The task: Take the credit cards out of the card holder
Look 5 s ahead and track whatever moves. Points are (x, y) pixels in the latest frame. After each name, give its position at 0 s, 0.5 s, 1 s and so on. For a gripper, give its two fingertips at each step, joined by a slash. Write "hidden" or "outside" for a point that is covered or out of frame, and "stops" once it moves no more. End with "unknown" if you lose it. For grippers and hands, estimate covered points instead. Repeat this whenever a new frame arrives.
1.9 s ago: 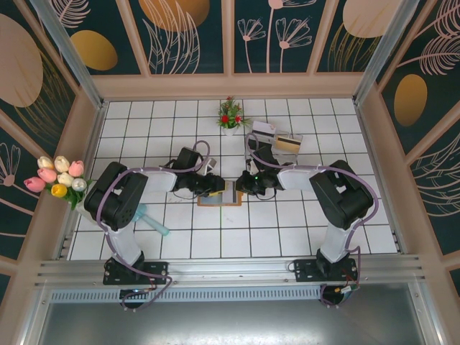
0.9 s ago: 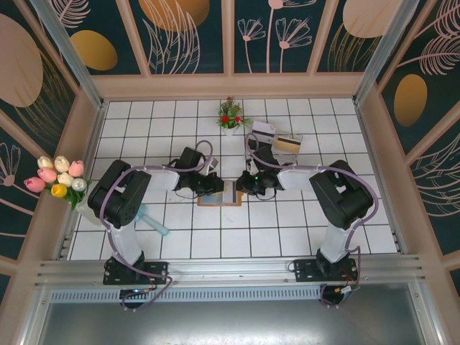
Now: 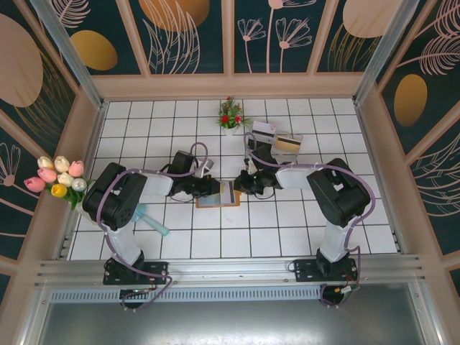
robot's left gripper: (222, 190)/(224, 189) (221, 190)/(221, 190) (219, 191)/(219, 191) (218, 191)/(219, 191) (219, 192)/(221, 191) (214, 190)/(217, 189) (219, 190)/(221, 189) (217, 189)/(222, 187) (218, 189)/(220, 188) (219, 189)/(220, 189) (213, 189)/(213, 189)

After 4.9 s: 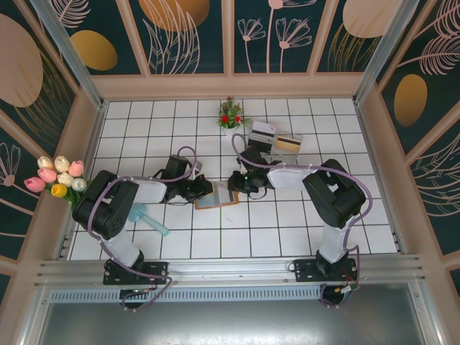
robot's left gripper: (214, 189)/(214, 188) (204, 182)/(210, 178) (217, 193)/(220, 191) (217, 194)/(220, 191) (215, 193)/(220, 188) (218, 193)/(221, 191) (217, 193)/(218, 192) (217, 194)/(217, 194) (214, 192)/(217, 189) stops

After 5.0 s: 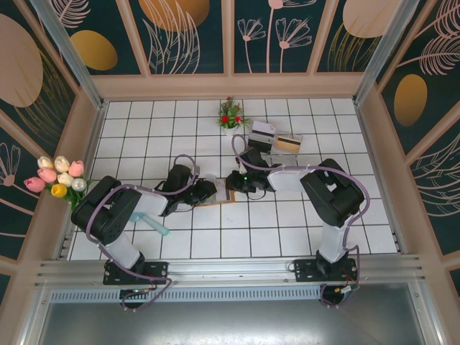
white card with black stripe: (222, 190) (222, 190) (222, 190) (221, 190) (221, 190) (221, 190) (221, 190) (221, 190) (221, 190) (217, 190) (207, 186)
robot's left gripper: (216, 191)/(218, 189) (217, 191)/(218, 190) (216, 191)/(216, 191) (214, 193)/(214, 193) (207, 194)/(208, 194) (214, 183)/(218, 179) (213, 186)/(216, 184) (216, 187)/(219, 185) (217, 187)/(217, 187) (210, 186)/(211, 185) (201, 183)/(201, 183)

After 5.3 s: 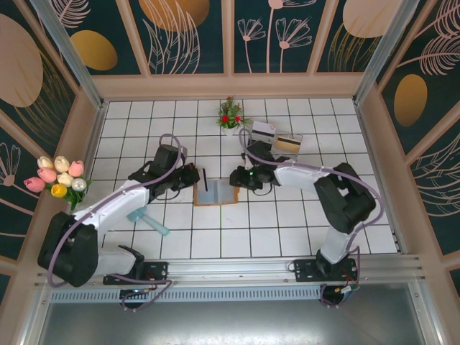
white card with black stripe: (201, 180) (217, 148) (228, 134) (232, 133) (239, 127) (253, 123) (261, 127) (264, 129) stops
robot's left gripper: (198, 173)/(198, 173) (212, 139)/(212, 138) (223, 131)/(223, 131) (225, 130)/(225, 130) (224, 131)/(226, 128) (191, 143)/(208, 130) (183, 145)/(201, 132) (185, 152)/(204, 139) (187, 154)/(205, 141) (188, 155)/(206, 142) (186, 158)/(204, 145)
robot's right gripper: (230, 184)/(237, 185) (244, 151)/(250, 155) (242, 143)/(243, 149) (236, 143)/(236, 145) (236, 140)/(237, 140) (258, 130)/(258, 129) (268, 130)/(268, 130) (272, 130)/(272, 129) (271, 130)/(272, 130) (272, 132)/(273, 130) (272, 127)/(274, 121)

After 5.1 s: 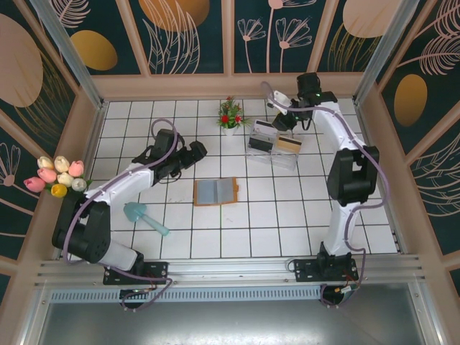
brown leather card holder: (216, 192) (216, 192) (216, 192) (216, 192) (220, 191) (223, 188) (224, 188) (224, 188) (221, 184) (217, 181) (216, 184)
robot's left gripper: (184, 162)/(202, 149) (179, 186)/(195, 174) (185, 190)/(194, 184) (193, 190)/(200, 185) (203, 187)/(207, 185) (211, 180)/(211, 180) (212, 179)/(212, 179) (213, 179)/(213, 179) (208, 175)/(209, 175) (202, 176)/(203, 176) (202, 177)/(202, 177)
robot's right gripper: (272, 124)/(275, 117) (245, 141)/(252, 137) (219, 182)/(226, 183) (221, 188)/(229, 190) (224, 187)/(232, 189) (223, 187)/(231, 189) (221, 186)/(229, 189) (223, 186)/(230, 190) (218, 181)/(228, 185) (205, 167)/(215, 170) (200, 172)/(211, 174)

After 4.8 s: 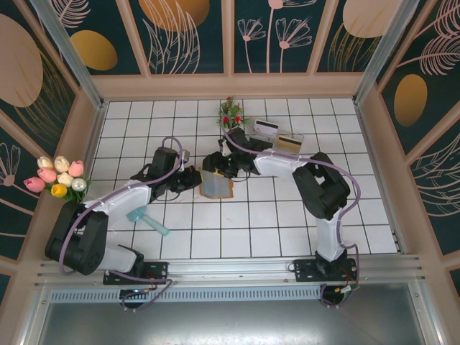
black credit card: hidden hidden (219, 186) (218, 187) (218, 186) (218, 186) (218, 185) (218, 185) (218, 185) (218, 185) (206, 186)
robot's left gripper: (202, 176)/(202, 176) (201, 178)/(202, 178) (201, 178)/(201, 178) (197, 179)/(199, 179) (184, 175)/(194, 172) (209, 179)/(210, 178) (208, 183)/(211, 181) (211, 183)/(214, 181) (211, 185)/(212, 184) (213, 185)/(213, 185) (202, 184)/(202, 184)
robot's right gripper: (202, 171)/(212, 173) (201, 175)/(212, 177) (218, 175)/(228, 177) (215, 181)/(222, 182) (216, 186)/(223, 186) stops

